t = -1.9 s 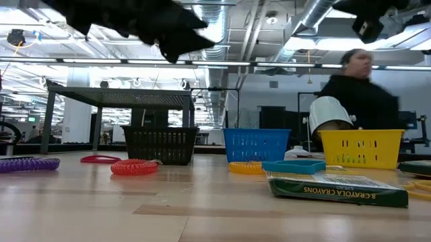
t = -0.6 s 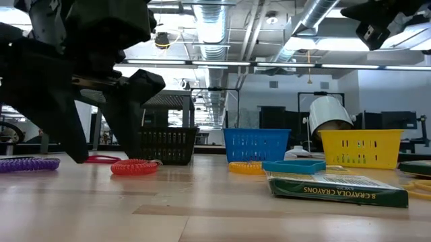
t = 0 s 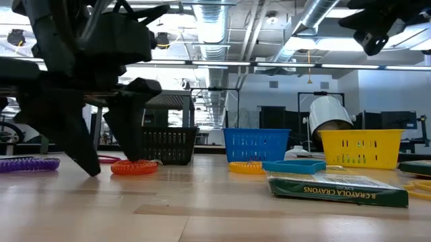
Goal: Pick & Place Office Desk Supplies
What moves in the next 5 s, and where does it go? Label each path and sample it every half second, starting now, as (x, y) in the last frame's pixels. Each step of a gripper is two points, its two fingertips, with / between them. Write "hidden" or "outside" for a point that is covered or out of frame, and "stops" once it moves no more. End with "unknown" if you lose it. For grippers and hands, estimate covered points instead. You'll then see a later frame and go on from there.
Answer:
red coiled keychain bracelet: (135, 167) (131, 167) (125, 159) (178, 57) hidden hidden hidden hidden hidden hidden hidden
robot's left gripper: (134, 161)/(97, 173) (123, 169)/(103, 175) (114, 160)/(113, 160) (187, 29)/(187, 29) outside outside outside outside outside outside outside
robot's right gripper: (348, 8)/(341, 23) (347, 7)/(340, 23) (347, 6)/(340, 22) outside/(334, 13) outside outside outside outside outside outside outside

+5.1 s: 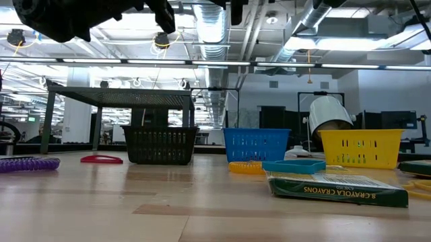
red coiled keychain bracelet: hidden hidden hidden (326, 24) (355, 56) (356, 92) (353, 118) (352, 142) (352, 143) hidden hidden
robot's right gripper: outside outside outside (307, 24)/(307, 24) (355, 66)/(355, 66) (353, 102)/(353, 102) (352, 137)/(352, 137) (348, 146)/(348, 146) (351, 147)/(353, 148) (351, 149)/(360, 150) (347, 144)/(357, 146)

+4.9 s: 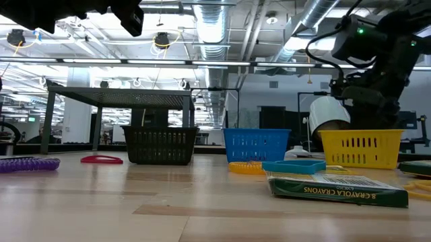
robot's right gripper: (349, 148)/(358, 150) (350, 99)/(353, 104) (388, 58)/(388, 59) outside outside outside outside outside outside outside outside

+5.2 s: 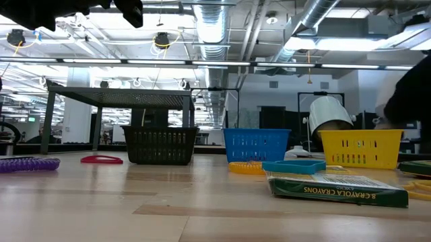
red coiled keychain bracelet: hidden hidden (385, 12) (365, 27) (353, 77) (355, 111) (355, 116) (360, 122) (364, 136) (365, 148) (365, 159)
robot's right gripper: outside outside (403, 21)/(403, 21) (361, 37)/(361, 37) (352, 77)/(352, 77) (358, 114)/(358, 114) (356, 115)/(356, 115) (359, 117)/(359, 117) (364, 138)/(365, 138) (360, 140)/(364, 141) (353, 110)/(356, 114)

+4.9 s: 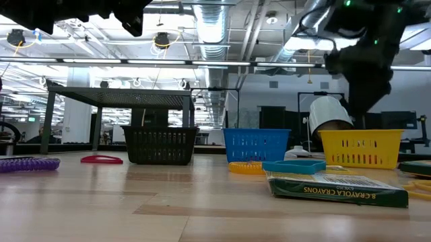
robot's left gripper: outside outside (173, 2)/outside (201, 3)/outside outside (218, 73)/(200, 70) (246, 101)/(226, 105) (268, 139)/(247, 152) (274, 150)/(253, 165) (272, 160)/(256, 173) (265, 165)/(264, 166)
robot's right gripper: (350, 115)/(355, 119) (368, 93)/(371, 99) (404, 63)/(406, 74) (430, 40)/(429, 56) (405, 37)/(402, 52) (404, 37)/(400, 52) (404, 38)/(399, 53) (404, 43)/(399, 57) (405, 58)/(400, 69) (408, 51)/(402, 64) (408, 50)/(402, 64)

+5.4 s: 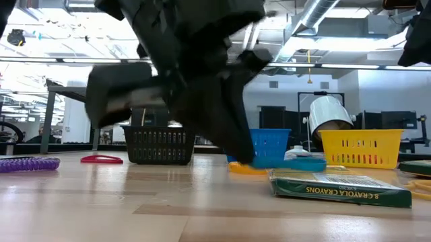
teal rubber band: (289, 164) (269, 70) (227, 43) (212, 53) (217, 70) (226, 84) (236, 95) (241, 110) (246, 126) (246, 152) (246, 154)
robot's left gripper: (250, 157)/(250, 158) (252, 39)/(252, 39) (217, 31)/(217, 31) (204, 35)/(204, 35) (217, 46)/(217, 46) (229, 71)/(229, 71) (238, 85)/(238, 85) (249, 107)/(249, 107) (243, 114)/(244, 113) (241, 116)/(248, 109) (244, 47)/(245, 22)
robot's right gripper: (409, 51)/(403, 64) (411, 50)/(405, 64) (420, 44)/(412, 59) (380, 56)/(378, 66) (344, 74)/(346, 78) (330, 70)/(332, 75) (325, 63)/(327, 69) (324, 62)/(326, 68) (329, 62)/(330, 69) (340, 59)/(339, 69) (347, 57)/(345, 74)

